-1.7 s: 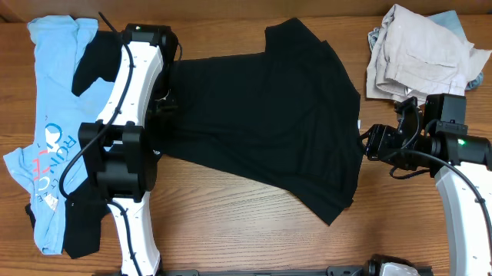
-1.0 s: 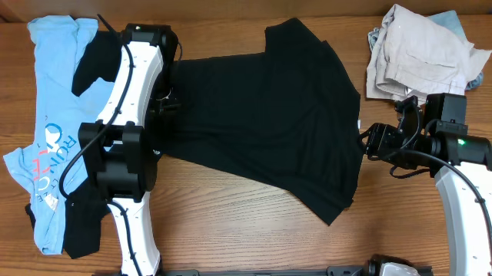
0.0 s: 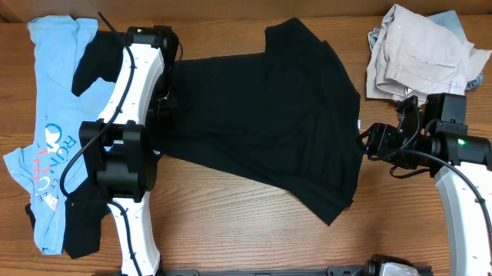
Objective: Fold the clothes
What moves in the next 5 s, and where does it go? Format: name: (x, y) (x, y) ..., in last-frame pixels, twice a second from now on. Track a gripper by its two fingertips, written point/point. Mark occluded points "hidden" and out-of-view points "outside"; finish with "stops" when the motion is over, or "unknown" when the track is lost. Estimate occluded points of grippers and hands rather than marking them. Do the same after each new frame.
plain black T-shirt: (271, 119) (270, 116) (269, 113) (267, 111) (267, 109) (267, 109) (268, 108) (269, 109) (269, 108) (269, 107) (267, 101)
robot's left gripper: (153, 119)/(155, 118) (150, 110)/(150, 110) (146, 101)/(146, 101) (146, 86)/(146, 86) (146, 80)/(147, 80) (149, 78)/(149, 78) (150, 78)/(150, 78) (150, 78)/(151, 78) (151, 78)/(151, 78) (151, 78)/(151, 78) (146, 75)/(147, 75)
robot's right gripper: (358, 140)/(378, 148) (358, 140)/(378, 148) (352, 157)/(368, 165) (314, 189)/(331, 197) (307, 197)/(327, 207) (333, 160)/(350, 172) (337, 171)/(354, 181) (330, 190)/(345, 198) (335, 195)/(347, 201) (338, 193)/(338, 193) (350, 154)/(350, 154)

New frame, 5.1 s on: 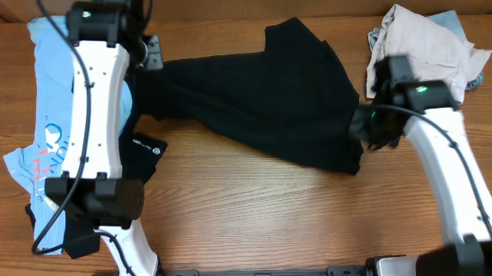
plain black T-shirt: (266, 99) (261, 118) (257, 138) (261, 117) hidden (281, 37) (275, 54) (267, 83) (258, 112) stops
robot's left gripper: (141, 69)/(141, 69) (86, 41)/(86, 41) (8, 89)/(8, 89) outside outside (116, 7)/(116, 7) (135, 70)/(135, 70) (138, 115)/(139, 115) (131, 167)/(132, 167) (135, 152)/(136, 152) (142, 139)/(142, 139)
robot's right gripper: (357, 133)/(357, 133) (423, 63)/(423, 63) outside outside outside outside (393, 53)/(393, 53) (400, 104)/(400, 104) (382, 178)/(382, 178) (377, 137)/(377, 137) (366, 124)/(366, 124)

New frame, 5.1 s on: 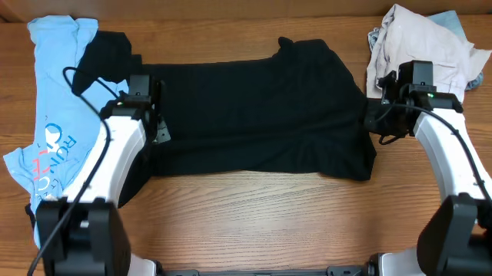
robot's left gripper: (145, 138)/(145, 138) (132, 144)/(167, 134) (126, 51)/(167, 52) (137, 55)/(170, 59) (144, 60)/(175, 64) (147, 62)/(177, 64) (146, 64)/(173, 65) (149, 69)/(172, 68) (158, 76)/(161, 76) (158, 87)/(158, 86) (175, 85)/(175, 85)
robot's right gripper: (364, 123)/(364, 123) (350, 115)/(370, 121) (354, 48)/(381, 49) (341, 54)/(367, 53) (340, 58)/(365, 57) (340, 59)/(365, 58) (340, 58)/(365, 58) (340, 58)/(365, 58) (341, 50)/(364, 49) (319, 36)/(339, 34) (304, 71)/(324, 70)

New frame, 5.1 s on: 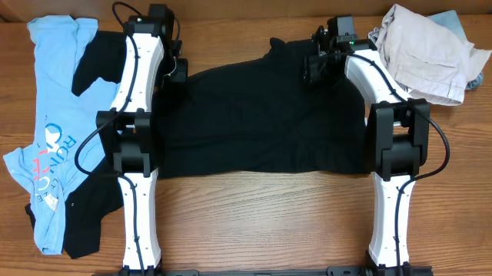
plain black T-shirt: (261, 116) (263, 129) (263, 129) (263, 129) (263, 129) (263, 129) (263, 126) (259, 112) (258, 115) (261, 129) (261, 129)
robot's left gripper: (176, 86)/(176, 86) (172, 92)/(172, 92) (169, 93)/(169, 93) (169, 92)/(169, 92) (169, 92)/(169, 92) (168, 92)/(168, 92) (165, 85)/(165, 85) (147, 59)/(150, 58) (151, 74)/(151, 74) (160, 114)/(160, 114) (140, 117)/(175, 119)
robot's right gripper: (304, 74)/(324, 73) (313, 113)/(334, 115) (312, 74)/(334, 75) (315, 66)/(337, 66) (316, 65)/(335, 66) (321, 69)/(335, 70) (326, 62)/(326, 62) (352, 38)/(352, 38) (357, 58)/(357, 58) (351, 108)/(351, 108) (351, 110)/(368, 113)

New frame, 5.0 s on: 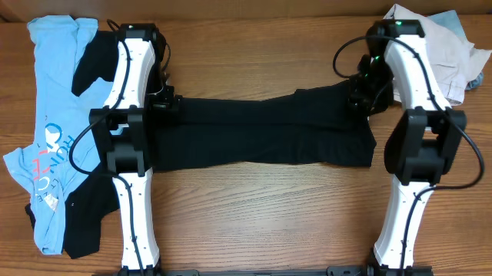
black garment with white logo: (104, 146) (104, 146) (104, 146) (104, 146) (102, 146) (96, 146) stops
robot's left gripper: (140, 117)/(175, 119) (103, 72)/(149, 71) (132, 105)/(170, 101) (136, 145)/(149, 141) (137, 150)/(137, 150) (110, 152)/(110, 151) (89, 156)/(120, 139) (104, 108)/(137, 99) (140, 109)/(170, 108) (143, 123)/(173, 121) (147, 127)/(169, 127)
robot's right gripper: (351, 110)/(368, 113) (378, 72)/(406, 77) (343, 93)/(370, 94) (341, 93)/(368, 94) (341, 89)/(367, 90) stops

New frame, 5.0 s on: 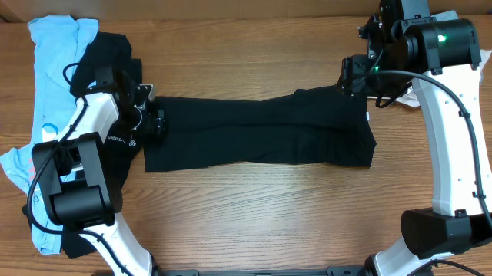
plain black T-shirt: (261, 129) (260, 129) (246, 128) (228, 126) (252, 126) stops
robot's left gripper: (147, 127)/(169, 127) (161, 133)/(161, 133) (136, 112)/(136, 112) (146, 101)/(146, 101) (208, 98)/(208, 98) (219, 107)/(253, 117) (188, 84)/(218, 95) (200, 96)/(220, 109) (199, 95)/(217, 108) (204, 104)/(211, 109) (211, 124)/(212, 124)
robot's right gripper: (340, 87)/(368, 88) (339, 85)/(367, 86) (334, 84)/(359, 85) (332, 84)/(354, 86) (343, 76)/(364, 78) (346, 77)/(368, 79) stops

